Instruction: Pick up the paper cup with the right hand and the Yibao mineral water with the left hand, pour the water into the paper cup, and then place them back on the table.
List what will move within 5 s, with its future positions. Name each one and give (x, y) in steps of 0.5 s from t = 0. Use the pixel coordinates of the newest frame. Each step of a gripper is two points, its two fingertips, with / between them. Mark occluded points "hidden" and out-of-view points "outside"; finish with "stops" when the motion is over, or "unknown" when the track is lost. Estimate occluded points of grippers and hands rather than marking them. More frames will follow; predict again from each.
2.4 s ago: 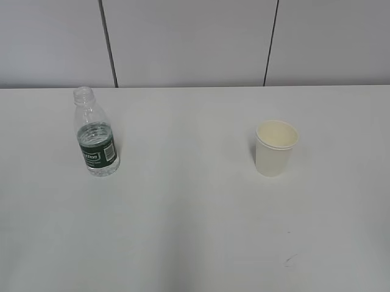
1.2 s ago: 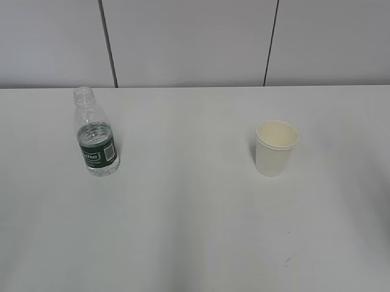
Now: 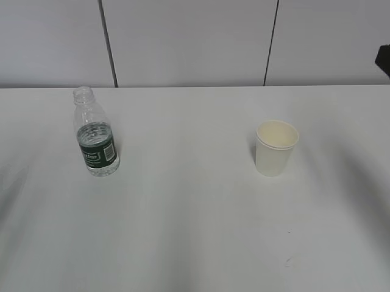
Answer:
white paper cup: (275, 148) (275, 148) (275, 148) (275, 148) (275, 148) (275, 148) (275, 148) (273, 147) (273, 145) (272, 142) (270, 140)
robot's left gripper: outside outside (38, 161)/(50, 163) (41, 172)/(74, 186) (43, 168)/(75, 182) stops
robot's right gripper: (381, 55)/outside (348, 100)/(385, 100) (331, 111)/(366, 109) (315, 122)/(347, 116) (297, 158)/(327, 153) (289, 162)/(317, 158) (278, 163)/(304, 158) (262, 160)/(287, 155) (261, 157)/(286, 152) (259, 151)/(286, 146) (253, 151)/(279, 144)

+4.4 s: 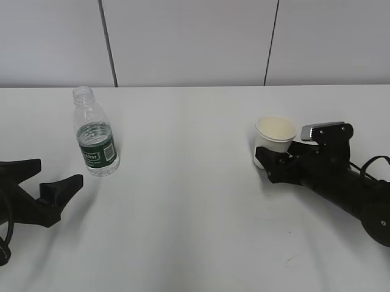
clear water bottle with green label: (96, 135) (96, 135) (96, 135) (96, 135) (96, 135) (95, 135) (95, 134) (94, 133) (100, 136) (105, 137) (106, 132)
white paper cup: (273, 143) (271, 140) (268, 141) (265, 143) (257, 147) (255, 149) (252, 151) (249, 154) (236, 158) (212, 162) (188, 164)
robot's left gripper: (45, 169)/(73, 181) (45, 169)/(73, 181) (45, 169)/(73, 181) (46, 172)/(74, 184) (60, 153)/(87, 165) (81, 141)/(107, 151) (94, 132)/(119, 140) (98, 133)/(114, 138) (103, 135)/(118, 140) (112, 132)/(125, 140) (107, 132)/(120, 144)
robot's right gripper: (260, 154)/(287, 149) (254, 149)/(280, 143) (255, 149)/(278, 144) (249, 153)/(269, 147) (243, 158)/(263, 150) (241, 160)/(260, 151) (241, 160)/(260, 151) (238, 163)/(256, 153) (229, 170)/(245, 158) (201, 175)/(214, 160) (177, 177)/(189, 161)

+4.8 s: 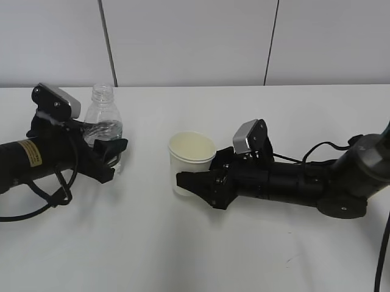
clear water bottle with green label: (103, 133) (111, 131) (116, 127) (116, 122) (110, 118) (108, 114) (106, 111) (103, 109) (102, 107) (100, 106) (100, 105)
white paper cup: (191, 163) (183, 166) (178, 166) (178, 164) (178, 163) (177, 161) (175, 162) stops
robot's left gripper: (110, 133)/(123, 143) (115, 130)/(127, 144) (117, 123)/(126, 140) (119, 117)/(125, 136) (110, 117)/(114, 137) (106, 113)/(109, 133) (106, 110)/(107, 131) (103, 106)/(103, 127) (101, 102)/(100, 123) (99, 100)/(97, 121) (99, 96)/(97, 117)
robot's right gripper: (181, 177)/(194, 161) (174, 180)/(185, 165) (171, 182)/(181, 166) (171, 178)/(182, 162) (174, 178)/(184, 160) (173, 178)/(183, 160) (171, 176)/(180, 159) stops

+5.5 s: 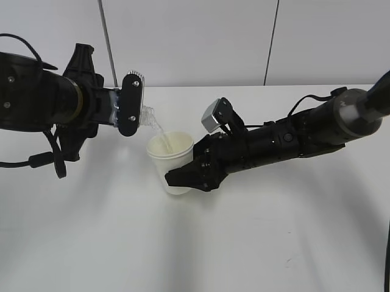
clear water bottle with green label: (99, 103) (99, 103) (99, 103) (99, 102) (99, 102) (102, 104) (105, 110) (105, 112) (103, 105) (105, 95) (104, 90)
white paper cup: (172, 162) (172, 162) (172, 162) (172, 162) (172, 162) (173, 162) (173, 159) (175, 150) (192, 135) (216, 119) (222, 112)
robot's left gripper: (98, 94)/(95, 115) (98, 94)/(95, 114) (98, 92)/(95, 113) (98, 91)/(95, 112) (98, 91)/(95, 112) (97, 92)/(97, 113) (99, 104)/(107, 124) (104, 109)/(118, 125) (100, 107)/(116, 119) (105, 95)/(121, 104) (110, 94)/(124, 99)
robot's right gripper: (171, 178)/(179, 161) (171, 178)/(179, 161) (171, 177)/(179, 160) (171, 177)/(179, 161) (171, 178)/(179, 161) (171, 178)/(179, 161) (170, 176)/(179, 159) (169, 168)/(179, 153) (184, 144)/(198, 135) (208, 129)/(223, 123) (209, 125)/(224, 119)

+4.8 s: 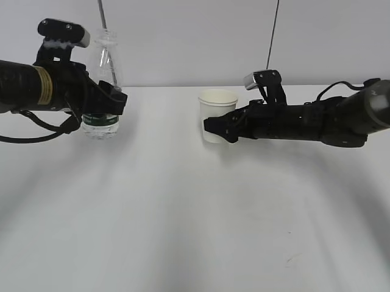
clear water bottle with green label: (103, 89) (106, 92) (110, 96) (109, 93) (109, 92) (108, 105) stops
white paper cup: (218, 116) (228, 106) (238, 97) (255, 93) (259, 94) (259, 94) (258, 102) (258, 109) (258, 111) stops
robot's left gripper: (107, 93)/(122, 99) (116, 101)/(129, 105) (115, 99)/(129, 104) (115, 96)/(128, 101) (115, 92)/(128, 96) (114, 103)/(128, 107) stops
robot's right gripper: (209, 125)/(224, 119) (211, 121)/(227, 116) (225, 107)/(243, 103) (243, 101)/(263, 99) (246, 102)/(267, 100) (246, 102)/(267, 100) (246, 105)/(267, 102) (247, 113)/(268, 111) (246, 118)/(266, 115) (246, 118)/(266, 115) (242, 120)/(265, 116)

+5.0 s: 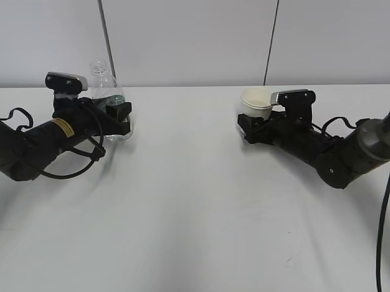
robot's left gripper: (117, 104)/(130, 107) (116, 104)/(130, 108) (116, 104)/(130, 108) (116, 104)/(130, 108) (116, 104)/(130, 108) (116, 104)/(130, 108) (116, 104)/(130, 108) (116, 104)/(129, 107) (111, 105)/(135, 111) (104, 91)/(130, 98) (95, 67)/(121, 72)
robot's right gripper: (243, 120)/(265, 116) (243, 120)/(265, 116) (244, 121)/(265, 118) (239, 124)/(262, 120) (241, 123)/(265, 120) (244, 132)/(269, 128) (250, 131)/(275, 128) (259, 132)/(284, 128) (258, 133)/(283, 129) (258, 121)/(283, 116) (264, 95)/(290, 90)

